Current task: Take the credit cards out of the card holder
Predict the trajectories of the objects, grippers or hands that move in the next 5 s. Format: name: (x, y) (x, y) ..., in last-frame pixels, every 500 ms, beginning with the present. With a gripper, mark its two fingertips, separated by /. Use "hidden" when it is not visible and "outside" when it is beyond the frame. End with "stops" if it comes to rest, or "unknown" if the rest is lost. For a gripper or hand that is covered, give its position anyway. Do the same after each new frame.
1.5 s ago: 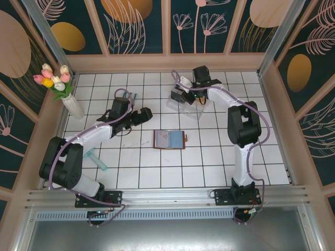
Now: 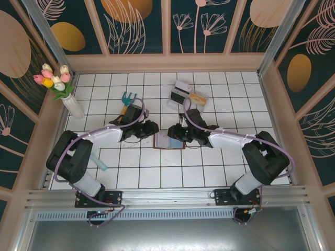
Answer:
pink floral credit card: (162, 139) (162, 139) (162, 139) (162, 140) (162, 140) (165, 140) (168, 141) (168, 141) (168, 140) (172, 132) (180, 120)
robot's left gripper: (156, 131)/(159, 129) (157, 135)/(158, 135) (158, 136)/(158, 136) (158, 137)/(158, 137) (158, 137)/(158, 137) (157, 137)/(158, 137) (157, 137)/(158, 136) (164, 136)/(164, 136) (163, 140)/(163, 140) (163, 138)/(164, 137) (161, 112)/(169, 109)
robot's right gripper: (167, 132)/(171, 133) (168, 135)/(170, 136) (167, 137)/(169, 138) (166, 138)/(167, 138) (166, 137)/(166, 138) (168, 138)/(169, 138) (172, 138)/(172, 138) (171, 137)/(171, 138) (168, 136)/(169, 137) (168, 137)/(168, 137) (180, 119)/(180, 119)

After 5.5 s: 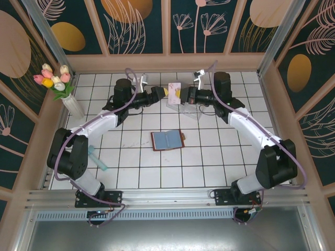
pink floral credit card: (174, 93) (171, 92) (169, 90) (169, 87) (171, 72) (179, 73) (183, 78) (183, 80) (184, 84) stops
robot's left gripper: (161, 96)/(168, 91) (167, 86)/(168, 84) (168, 84)/(168, 84) (166, 83)/(166, 83) (138, 90)/(147, 82) (129, 102)/(140, 94) (129, 103)/(141, 95) (130, 105)/(142, 97) stops
robot's right gripper: (176, 92)/(177, 92) (173, 91)/(173, 91) (172, 89)/(173, 89) (172, 90)/(172, 90) (175, 72)/(175, 72) (181, 73)/(182, 73) (185, 78)/(186, 78) (185, 80)/(185, 80) (185, 84)/(186, 83) stops

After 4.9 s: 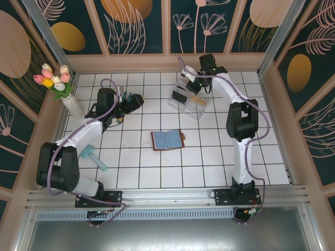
brown card holder with blue sleeves: (168, 140) (168, 140) (168, 140) (168, 140) (169, 140) (171, 141) (173, 140) (175, 140) stops
robot's left gripper: (131, 106)/(143, 98) (131, 106)/(143, 99) (131, 110)/(143, 103) (140, 127)/(151, 119) (155, 136)/(161, 132) (156, 143)/(162, 137) (161, 137)/(163, 135) (165, 134)/(166, 134) stops
robot's right gripper: (187, 86)/(187, 85) (186, 85)/(187, 82) (187, 72)/(191, 68) (183, 105)/(188, 104) (171, 126)/(176, 127) (171, 134)/(175, 134) (170, 134)/(174, 134) (169, 134)/(173, 135) (168, 135)/(174, 137) (165, 140)/(172, 140) (165, 140)/(170, 140)

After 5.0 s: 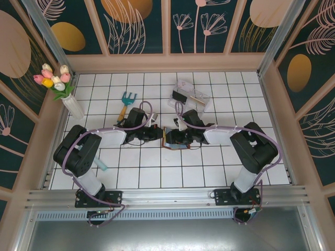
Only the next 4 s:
robot's left gripper: (165, 135)/(166, 135) (165, 135)/(165, 135) (157, 128)/(163, 128) (122, 107)/(140, 104) (88, 111)/(106, 103) (77, 124)/(95, 114) (83, 119)/(102, 113) (86, 115)/(104, 110) (86, 115)/(104, 110)
robot's right gripper: (165, 140)/(171, 140) (168, 140)/(170, 140) (172, 125)/(180, 126) (211, 94)/(227, 98) (236, 100)/(255, 108) (234, 114)/(252, 120) (227, 114)/(245, 116) stops

